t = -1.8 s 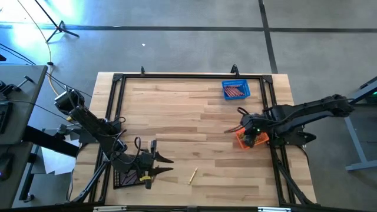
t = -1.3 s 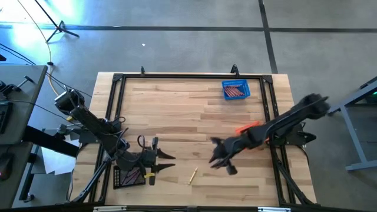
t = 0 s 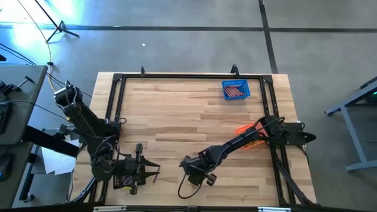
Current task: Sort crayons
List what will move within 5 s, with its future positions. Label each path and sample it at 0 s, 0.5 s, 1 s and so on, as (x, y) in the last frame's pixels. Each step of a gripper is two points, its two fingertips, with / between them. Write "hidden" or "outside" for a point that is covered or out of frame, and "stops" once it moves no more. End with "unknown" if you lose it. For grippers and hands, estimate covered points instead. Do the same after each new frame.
yellow crayon: hidden hidden (207, 176) (232, 155) (252, 139) stops
robot's left gripper: (159, 167)/(159, 173) (159, 167)/(159, 173) (159, 167)/(159, 173) (159, 167)/(159, 173) (161, 166)/(160, 171) (162, 163)/(162, 169) (165, 159)/(166, 163) (163, 174)/(165, 177) (170, 173)/(171, 177) (164, 168)/(166, 170) (162, 165)/(164, 167)
robot's right gripper: (194, 178)/(191, 176) (195, 179)/(195, 179) (206, 178)/(206, 178) (220, 143)/(220, 143) (245, 132)/(245, 132) (248, 133)/(250, 131) (229, 134)/(229, 131) (226, 137)/(225, 133) (225, 134)/(224, 130) stops

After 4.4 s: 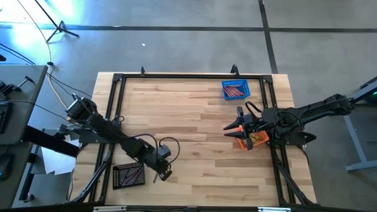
purple crayon: (157, 174) (156, 174) (155, 175) (155, 175) (154, 174) (154, 174) hidden hidden (123, 177) stops
robot's left gripper: (166, 167)/(168, 170) (163, 163)/(165, 166) (158, 169)/(161, 171) (152, 173)/(155, 175) (151, 174)/(153, 176) (159, 172)/(159, 172) (140, 170)/(140, 170) (122, 174)/(124, 175) (145, 163)/(148, 168) (170, 155)/(170, 159) (175, 144)/(175, 148)

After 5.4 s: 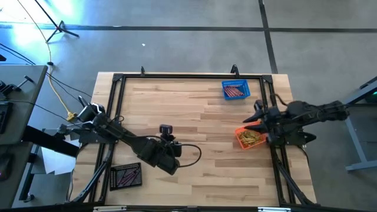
robot's left gripper: (175, 137)/(175, 141) (175, 134)/(175, 138) (175, 134)/(175, 138) (188, 138)/(187, 142) (192, 135)/(191, 140) (180, 124)/(180, 128) (163, 109)/(165, 112) (154, 107)/(156, 109) (150, 109)/(152, 111) (150, 109)/(151, 111) (147, 106)/(148, 108)
robot's right gripper: (243, 128)/(242, 123) (243, 132)/(241, 128) (239, 136)/(238, 133) stops

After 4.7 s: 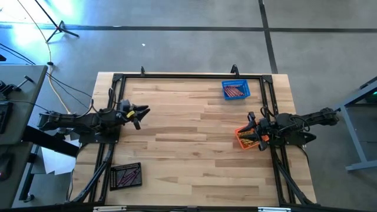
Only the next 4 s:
robot's left gripper: (149, 107)/(150, 110) (145, 102)/(146, 104) stops

